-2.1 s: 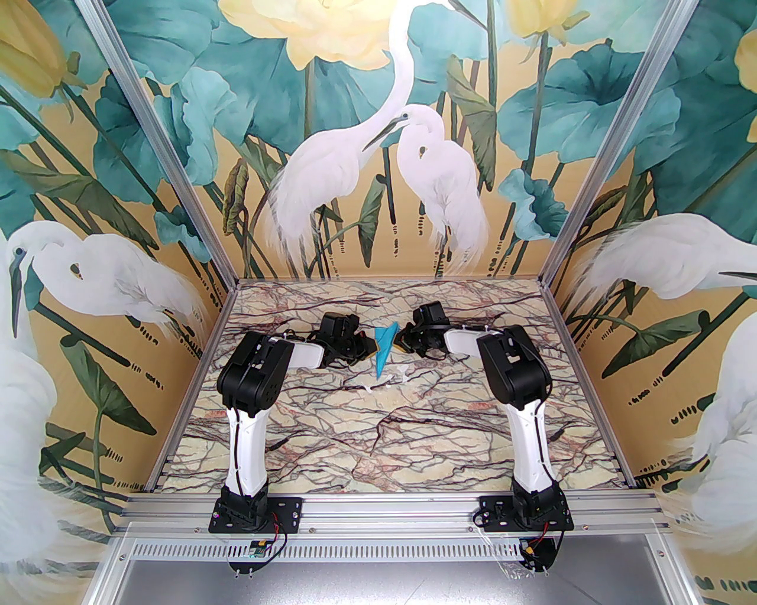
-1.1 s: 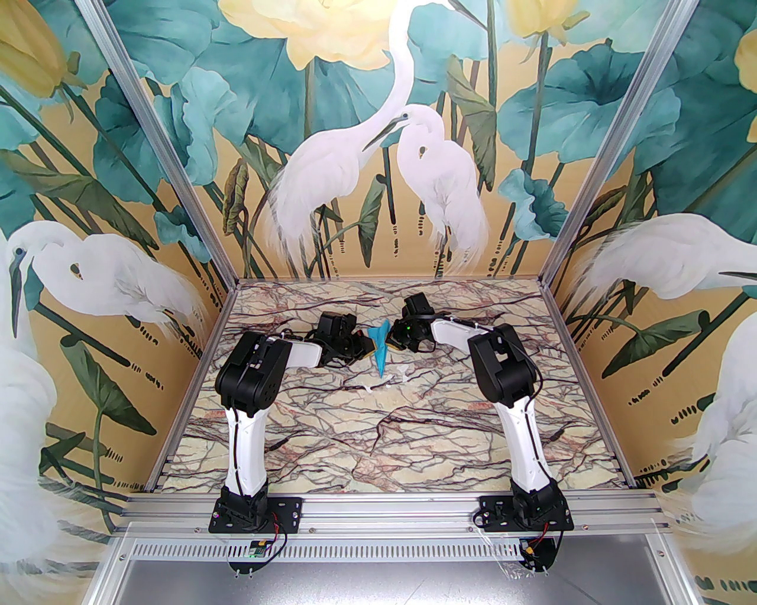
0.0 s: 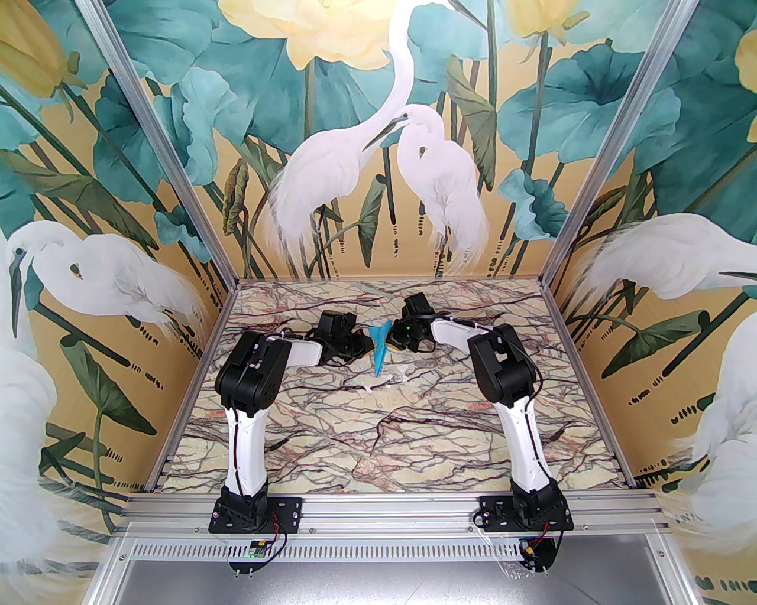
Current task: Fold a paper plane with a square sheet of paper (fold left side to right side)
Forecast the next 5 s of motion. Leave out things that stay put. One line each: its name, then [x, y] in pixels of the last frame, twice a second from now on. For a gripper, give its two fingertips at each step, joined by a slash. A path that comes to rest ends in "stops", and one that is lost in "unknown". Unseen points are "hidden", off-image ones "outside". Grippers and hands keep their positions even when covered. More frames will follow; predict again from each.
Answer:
right gripper: [386, 338]/[387, 342] [386, 338]/[387, 342] [387, 343]/[388, 347] [378, 353]/[379, 357] [371, 359]/[373, 362] [371, 361]/[373, 365] stops

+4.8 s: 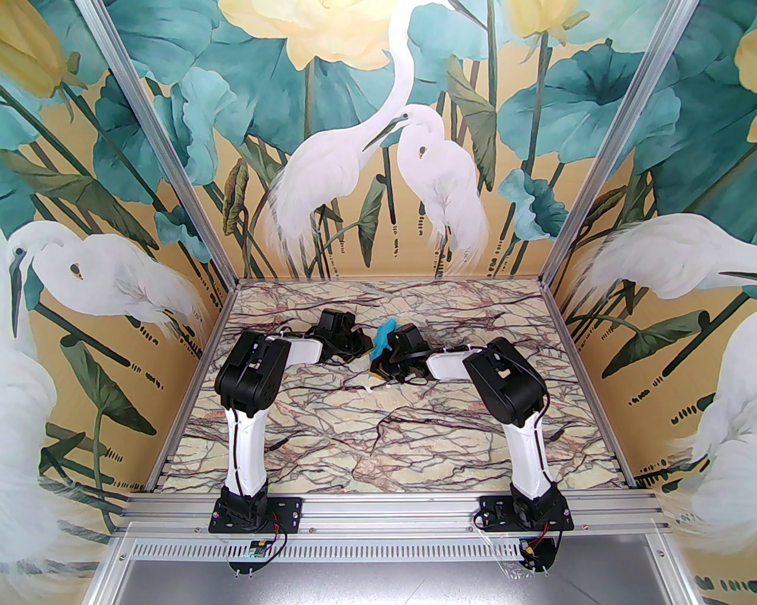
left gripper: [373, 345]/[371, 349] [373, 345]/[371, 349] [373, 345]/[371, 349] [373, 345]/[371, 349] [373, 345]/[372, 349] [377, 345]/[376, 349] [378, 343]/[377, 346] [378, 340]/[377, 344] [379, 337]/[378, 341] [382, 333]/[381, 337] [383, 331]/[382, 334]
right gripper: [370, 367]/[371, 371] [373, 364]/[374, 367] [377, 339]/[378, 343] [381, 346]/[382, 350] [385, 337]/[386, 341] [383, 323]/[384, 326] [385, 326]/[386, 330] [387, 330]/[388, 333] stops

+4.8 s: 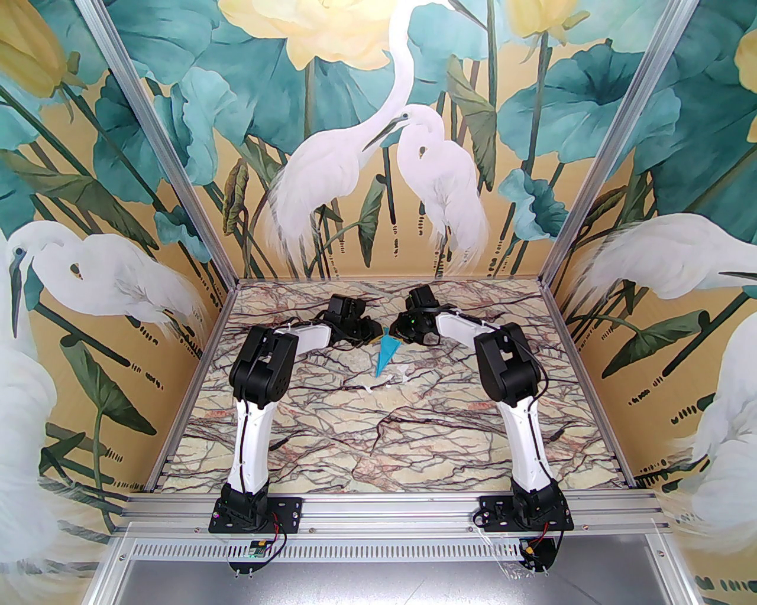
left gripper: [383, 331]/[382, 334] [384, 331]/[383, 334] [384, 331]/[383, 334] [384, 331]/[383, 334] [384, 331]/[383, 334] [382, 338]/[381, 342] [385, 349]/[383, 352] [387, 360]/[386, 363] stops
right gripper: [389, 331]/[390, 334] [386, 333]/[387, 337] [383, 336]/[385, 340] [386, 339]/[387, 343] [387, 340]/[388, 344] [388, 342]/[389, 345] [388, 342]/[390, 345] [389, 342]/[390, 345] [387, 346]/[389, 349] [388, 349]/[389, 352] [396, 341]/[397, 344]

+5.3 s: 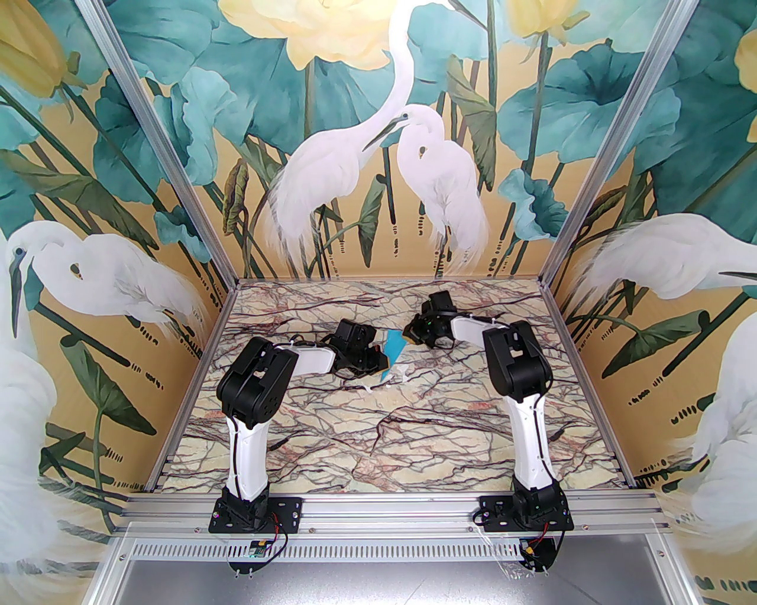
left gripper: [388, 364]/[387, 367] [388, 364]/[387, 367] [387, 366]/[386, 369] [384, 376]/[383, 379] [380, 383]/[376, 389] [373, 367]/[357, 382] [368, 352]/[339, 373] [365, 357]/[336, 378] [370, 356]/[341, 376] [378, 353]/[349, 372] [389, 354]/[364, 368]
right gripper: [403, 331]/[405, 334] [407, 328]/[408, 332] [393, 337]/[394, 341] [393, 343]/[394, 346] [393, 341]/[396, 345] [392, 338]/[404, 344] [387, 341]/[413, 346] [381, 346]/[417, 348] [391, 350]/[423, 353] [403, 353]/[427, 358] [405, 353]/[422, 359]

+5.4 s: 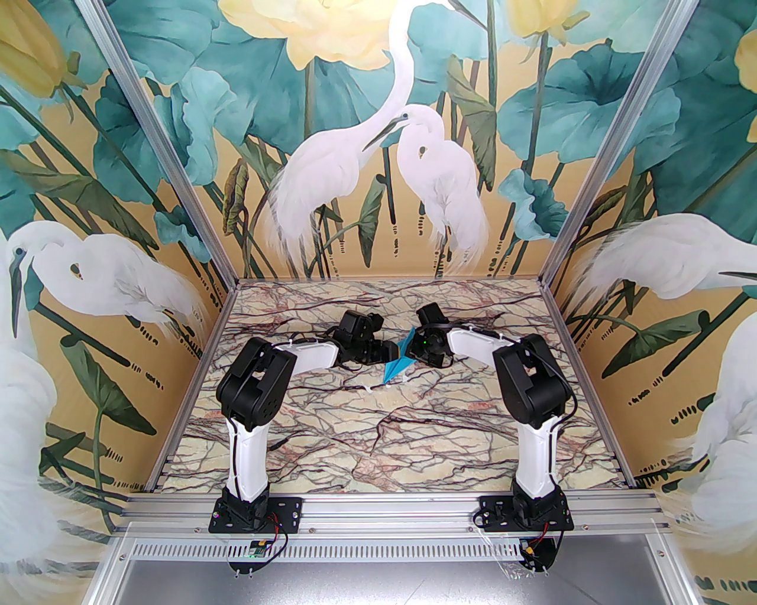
blue paper plane: [401, 354] [402, 354] [404, 354] [405, 353] [368, 345] [332, 337] [334, 336] [335, 337] [331, 337] stops
left gripper: [397, 354]/[375, 364] [403, 357]/[385, 364] [405, 359]/[393, 363] [403, 358]/[400, 362] [370, 350]/[365, 353] [336, 342]/[331, 344] [337, 340]/[332, 343] [343, 339]/[328, 345] [351, 338]/[312, 349] [351, 333]/[310, 344] [338, 331]/[293, 346]
right gripper: [407, 353]/[419, 359] [408, 353]/[419, 359] [411, 352]/[421, 359] [418, 350]/[428, 358] [423, 344]/[437, 353] [428, 338]/[446, 349] stops

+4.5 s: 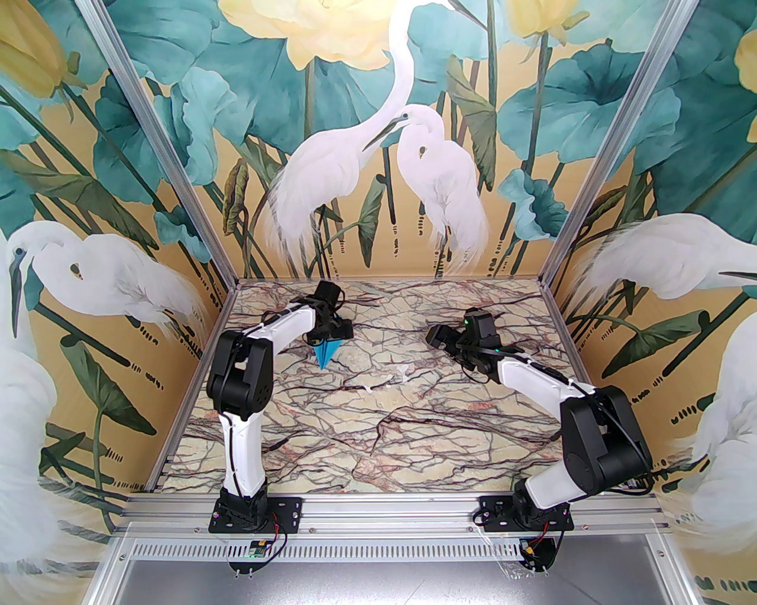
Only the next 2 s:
left gripper: [351, 333]/[310, 344] [338, 331]/[293, 346] [291, 333]/[245, 353] [285, 355]/[231, 369] [293, 347]/[241, 357]
right gripper: [428, 340]/[446, 351] [428, 340]/[446, 351] [457, 338]/[497, 349] [487, 351]/[543, 359] [481, 349]/[536, 352]

